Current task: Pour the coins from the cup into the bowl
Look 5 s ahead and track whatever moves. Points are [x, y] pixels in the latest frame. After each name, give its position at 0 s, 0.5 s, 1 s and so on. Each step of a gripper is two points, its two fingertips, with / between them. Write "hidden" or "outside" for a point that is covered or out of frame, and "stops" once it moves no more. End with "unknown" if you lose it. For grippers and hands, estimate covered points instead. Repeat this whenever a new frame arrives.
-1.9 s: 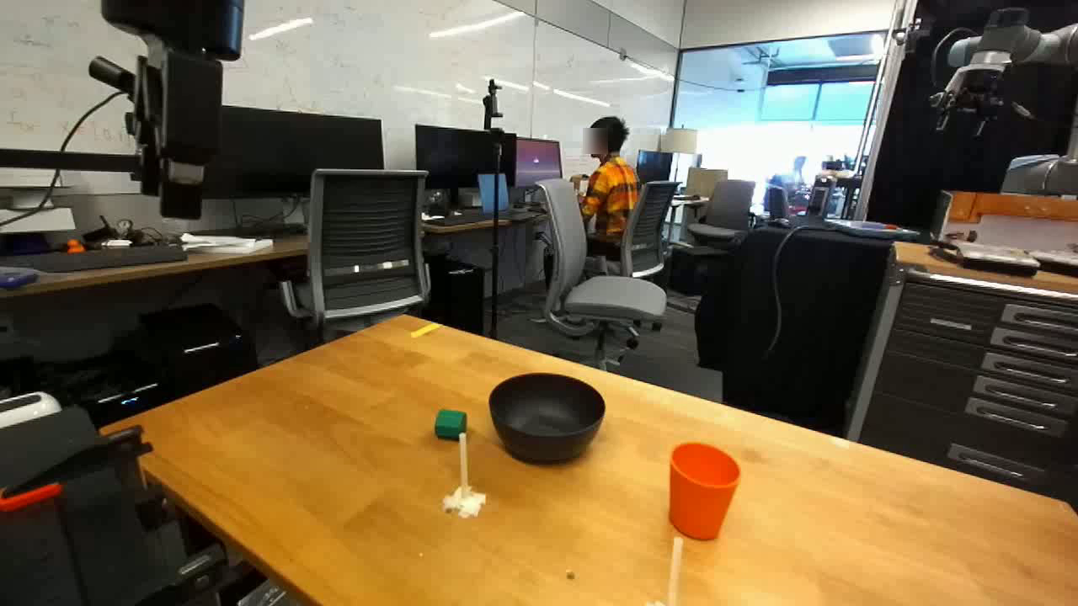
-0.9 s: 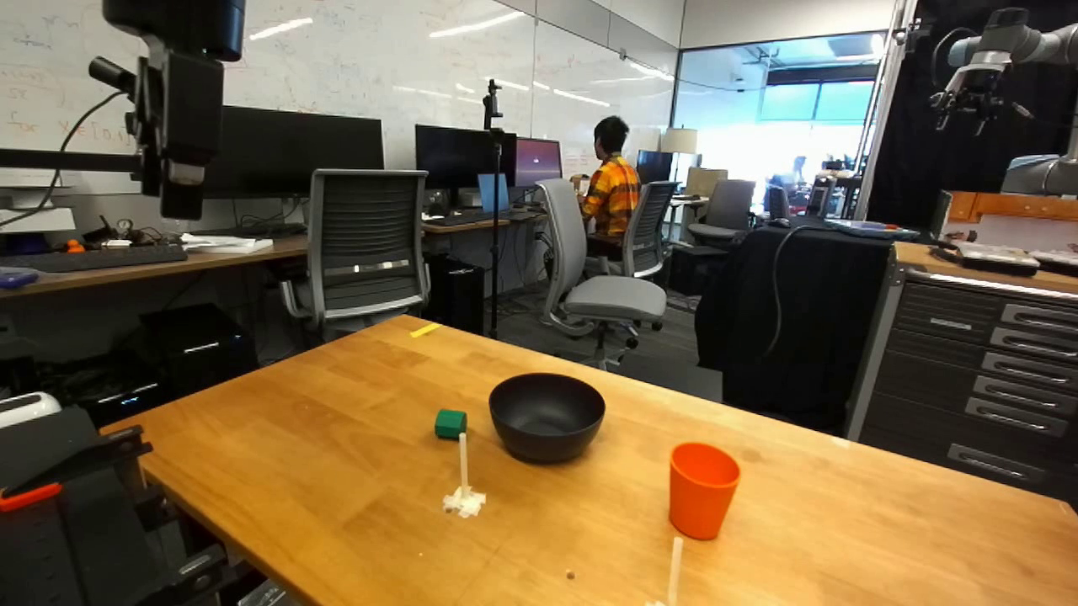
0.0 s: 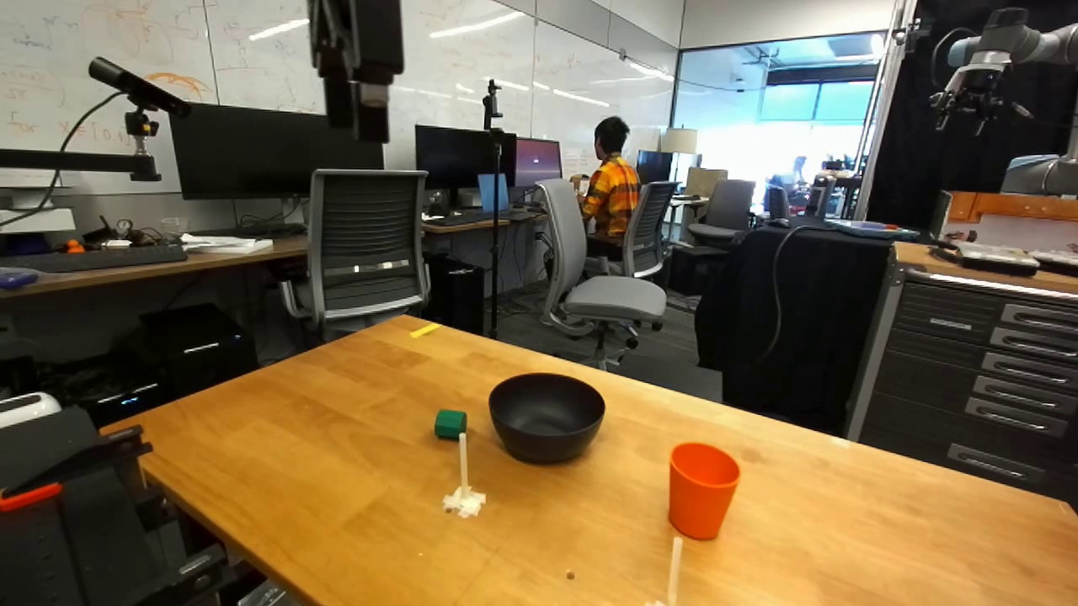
gripper: [368, 143]/[340, 131] [540, 148]/[500, 132] [622, 207]/[581, 179] [653, 268]/[619, 229] [700, 332]/[666, 281] [757, 412]/[715, 344] [758, 410]/[716, 342] [747, 406]/[707, 341] [751, 392]/[709, 335] [776, 443]/[730, 383] [783, 463]/[738, 405]

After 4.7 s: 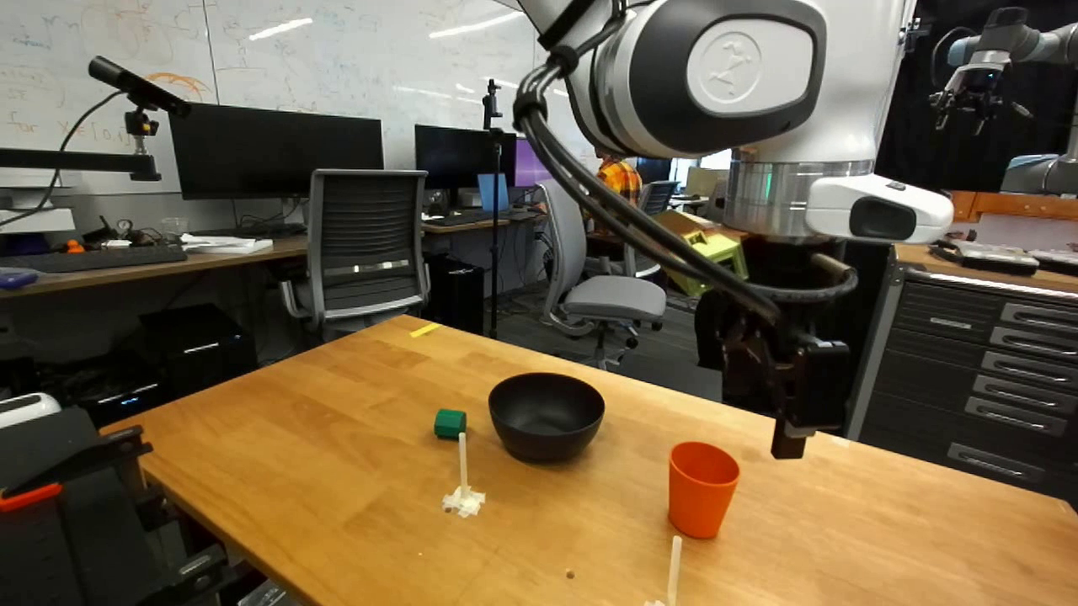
orange plastic cup: [702, 490] [702, 490] [702, 490] [702, 490] [702, 490] [702, 490] [702, 490] [702, 490] [710, 489] [718, 488] [727, 484]
gripper: [785, 455]/[737, 394] [776, 467]/[733, 410] [767, 483]/[726, 426] [756, 510]/[716, 452] [750, 527]/[711, 467] [753, 531]/[715, 471] [749, 532]/[715, 475] [727, 515]/[712, 485] [723, 497]/[722, 494] [728, 504]/[726, 499] [744, 487]/[741, 483]

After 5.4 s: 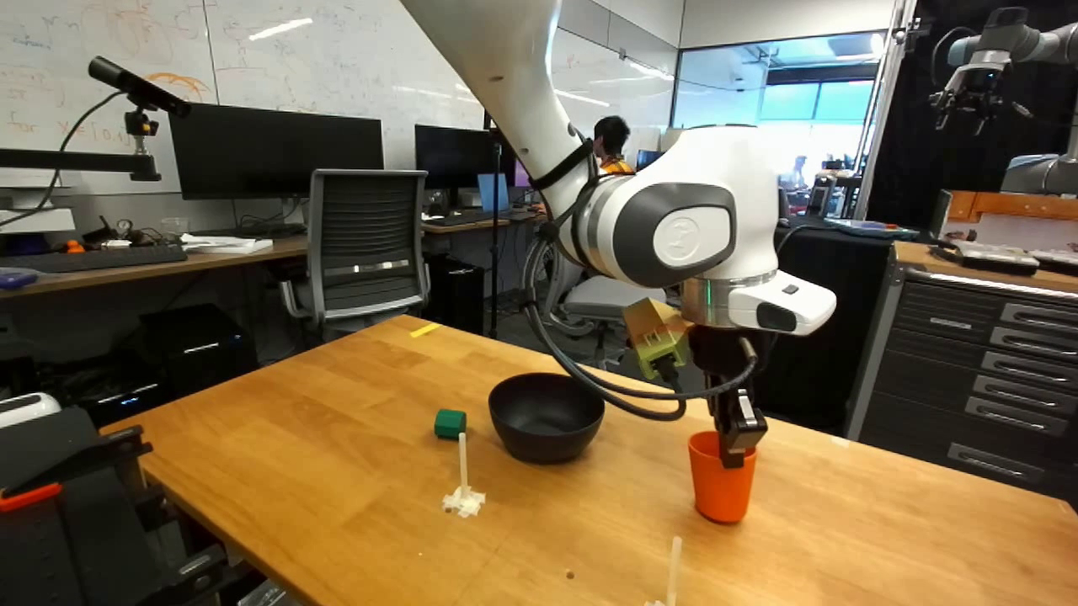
orange plastic cup: [723, 476] [713, 476] [729, 481] [731, 483] [731, 483] [731, 483] [731, 483] [731, 483] [731, 483] [733, 484] [745, 489]
gripper: [735, 468]/[732, 463] [721, 474]/[718, 469] [740, 465]/[738, 461] [785, 492]/[783, 488] [787, 496]/[775, 470] [783, 485]/[753, 434] [774, 505]/[742, 452] [767, 525]/[735, 471] [763, 537]/[731, 481] [762, 537]/[740, 494] [757, 519]/[754, 509]

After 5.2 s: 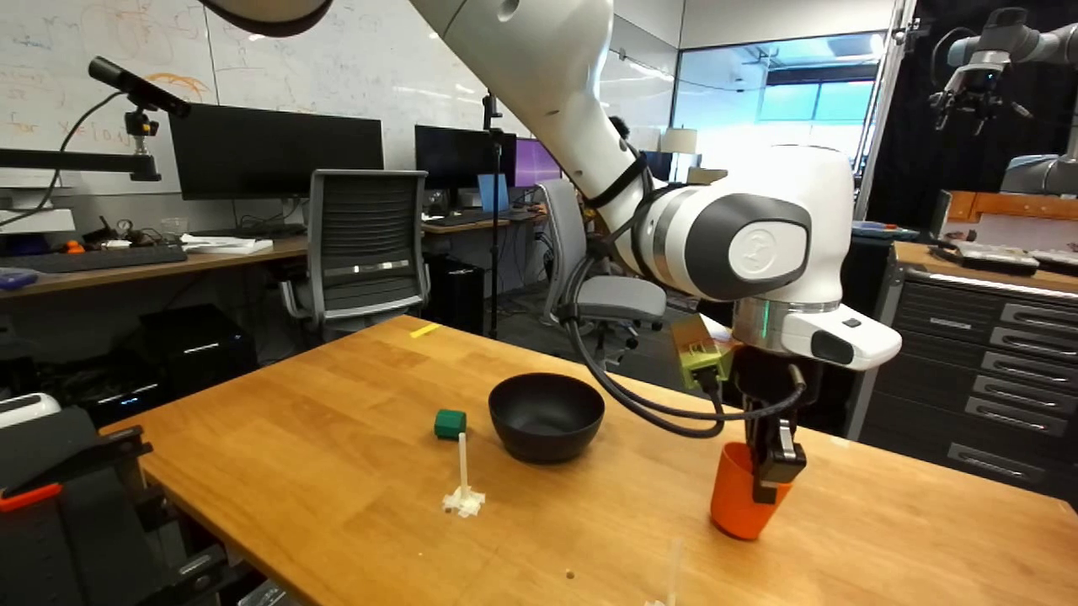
orange plastic cup: [750, 492] [751, 492] [746, 486] [739, 479] [708, 464] [677, 448] [653, 432] [640, 414] [627, 398] [613, 382] [608, 371]
gripper: [764, 503]/[762, 499] [765, 504]/[763, 500] [759, 494]/[757, 489] [751, 483]/[750, 480] [734, 461]/[733, 458] [694, 438]/[693, 436] [659, 444]/[658, 442] [658, 409]/[657, 407] [643, 391]/[642, 388] [620, 390]/[619, 387] [603, 378]/[602, 376]

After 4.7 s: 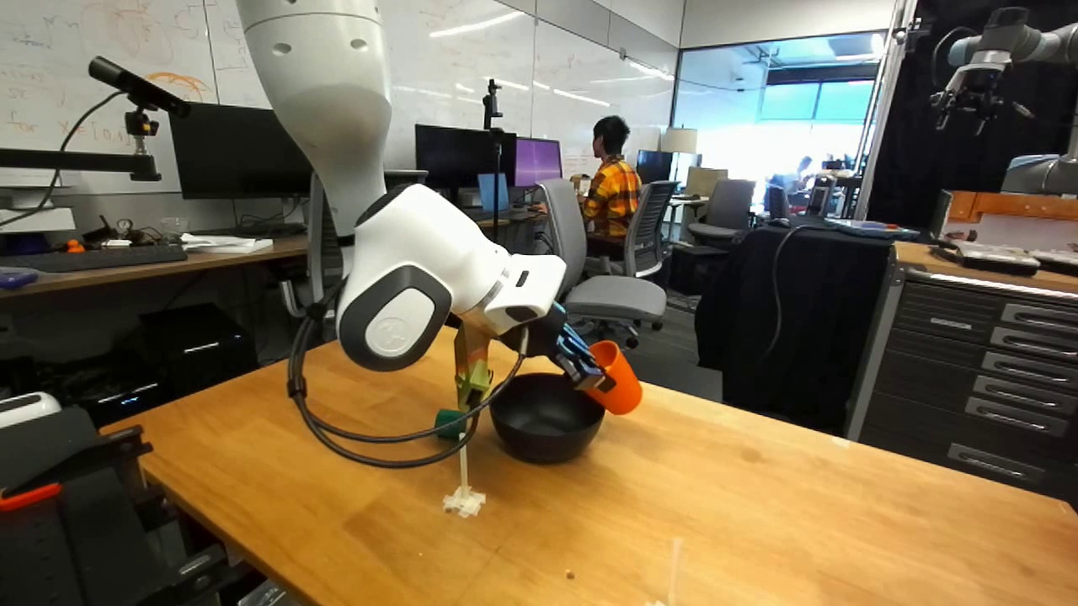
orange plastic cup: [608, 377] [608, 368] [611, 360] [620, 352] [615, 353] [617, 361] [614, 361] [608, 353] [606, 350] [597, 323] [605, 326]
gripper: [612, 389]/[611, 387] [601, 372]/[600, 370] [612, 373]/[610, 370] [621, 363]/[619, 361] [616, 365]/[614, 364] [619, 378]/[617, 376] [613, 375]/[612, 374] [606, 367]/[604, 365] [604, 364]/[603, 362] [594, 331]/[593, 330] [601, 332]/[600, 330]

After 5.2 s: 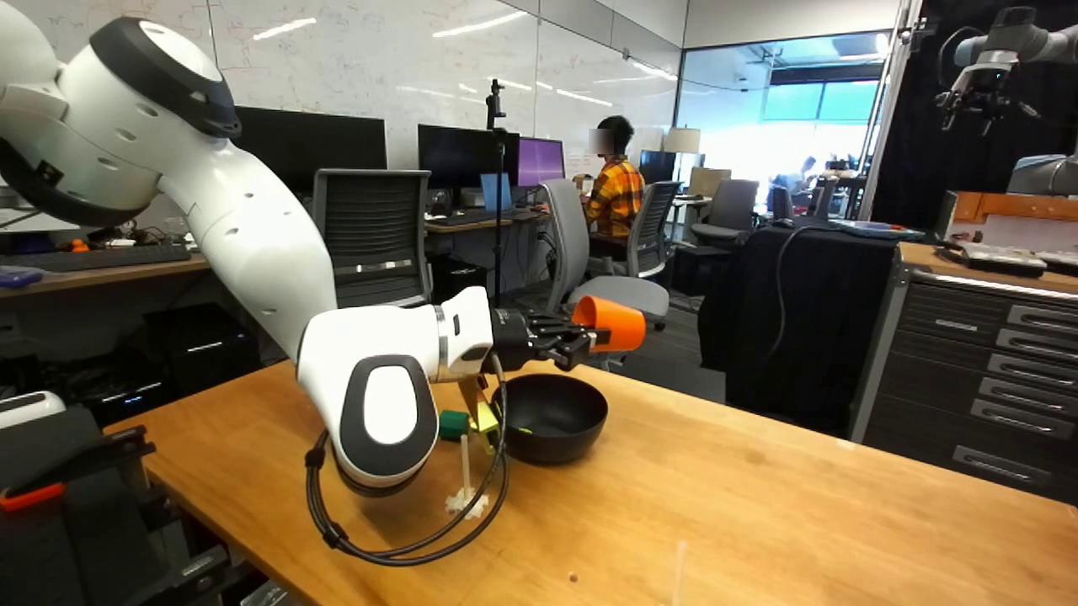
orange plastic cup: [608, 327] [608, 330] [603, 330] [600, 324] [602, 317] [608, 313] [612, 312] [612, 308] [609, 294] [606, 280] [605, 271]
gripper: [607, 335]/[605, 334] [607, 339]/[605, 338] [603, 337]/[601, 336] [599, 330]/[597, 329] [599, 323]/[597, 322] [604, 317]/[602, 316] [607, 317]/[605, 316] [607, 317]/[606, 316] [603, 301]/[602, 301] [598, 279]/[597, 279] [595, 268]/[594, 268]

